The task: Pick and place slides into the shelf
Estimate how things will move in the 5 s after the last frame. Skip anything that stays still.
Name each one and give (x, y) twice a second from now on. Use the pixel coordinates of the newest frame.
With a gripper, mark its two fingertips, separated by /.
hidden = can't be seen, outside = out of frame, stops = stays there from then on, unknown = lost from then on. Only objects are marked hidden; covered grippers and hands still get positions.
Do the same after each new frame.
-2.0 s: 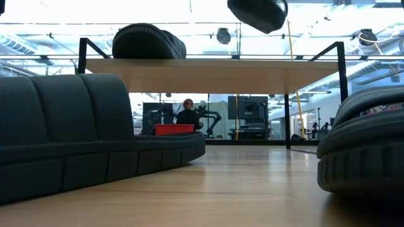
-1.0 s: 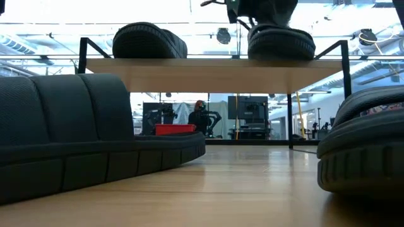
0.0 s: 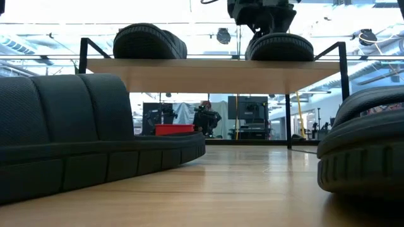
robot's right gripper: (285, 46)/(279, 57) (286, 23)/(280, 33) (315, 33)/(315, 33) (325, 74)/(325, 74) (320, 86)/(320, 86) (310, 87)/(310, 87) (311, 77)/(311, 77) outside outside outside (329, 1)/(329, 1)

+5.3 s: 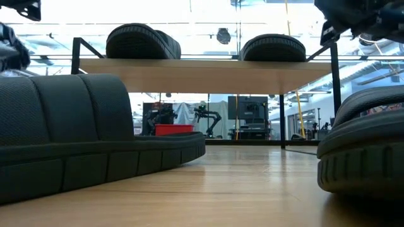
black slide sandal: (82, 137) (82, 137) (82, 137) (82, 137) (82, 137) (82, 137) (84, 138) (89, 132) (85, 96) (95, 74) (124, 102)
robot's left gripper: outside outside outside outside outside (39, 28)/outside (80, 84)/outside (101, 115)/(63, 150) (84, 110)/(83, 111) (129, 73)/(129, 73) (154, 110)/(154, 110)

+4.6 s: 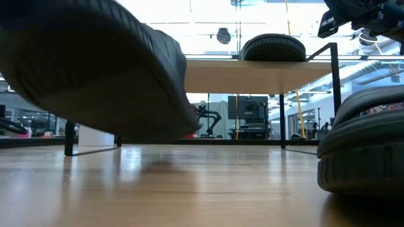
black slide sandal: (101, 73) (129, 110) (121, 121) (119, 136) (119, 138) (119, 139) (119, 139) (119, 139) (126, 138) (135, 137) (136, 137)
robot's left gripper: (136, 80)/(136, 80) (153, 111)/(153, 111) (143, 122)/(143, 122) (136, 128)/(138, 141) (135, 114)/(129, 138) (114, 95)/(96, 104) (110, 83)/(109, 83) (102, 139)/(102, 139) (115, 172)/(114, 172) (135, 165)/(135, 166) (97, 105)/(97, 106)

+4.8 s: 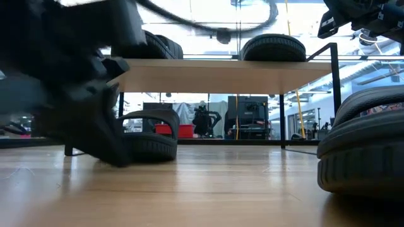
robot's left gripper: (127, 168)/(126, 168) outside outside outside (7, 4)/(7, 4) outside (28, 5)/(27, 5) (33, 8)/(31, 7) (36, 9)/(34, 9) (49, 15)/(47, 14) (57, 22)/(54, 22)

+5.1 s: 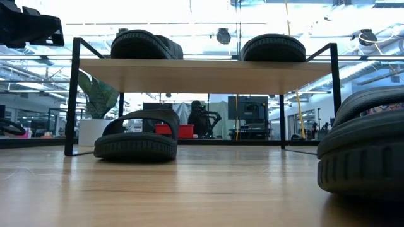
black slide sandal: (372, 145) (372, 145) (372, 145) (370, 146) (367, 146) (339, 145) (295, 144) (280, 144) (284, 144) (290, 143) (298, 142)
robot's right gripper: outside outside outside outside outside (387, 102)/(386, 103) (306, 120)/(305, 121) (318, 51)/(296, 70) outside (395, 14)/(395, 14) (326, 153)/(326, 153)

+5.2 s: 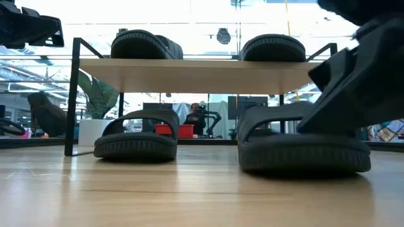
black slide sandal: (302, 141) (302, 139) (302, 139) (287, 139) (268, 138) (262, 138) stops
robot's left gripper: (55, 24)/(54, 23) (56, 24)/(54, 23) (56, 24)/(53, 23) (56, 23)/(54, 23) (55, 23)/(55, 23) (56, 24)/(54, 23) (56, 23)/(53, 23) (56, 23)/(53, 23) (56, 24)/(53, 23) (48, 10)/(45, 9) outside
robot's right gripper: (311, 140)/(311, 140) (321, 36)/(321, 36) (403, 93)/(403, 93) (339, 184)/(339, 184) (278, 178)/(278, 178) (268, 185)/(268, 185) (257, 152)/(257, 152) (272, 92)/(272, 92) (328, 71)/(328, 71) outside outside

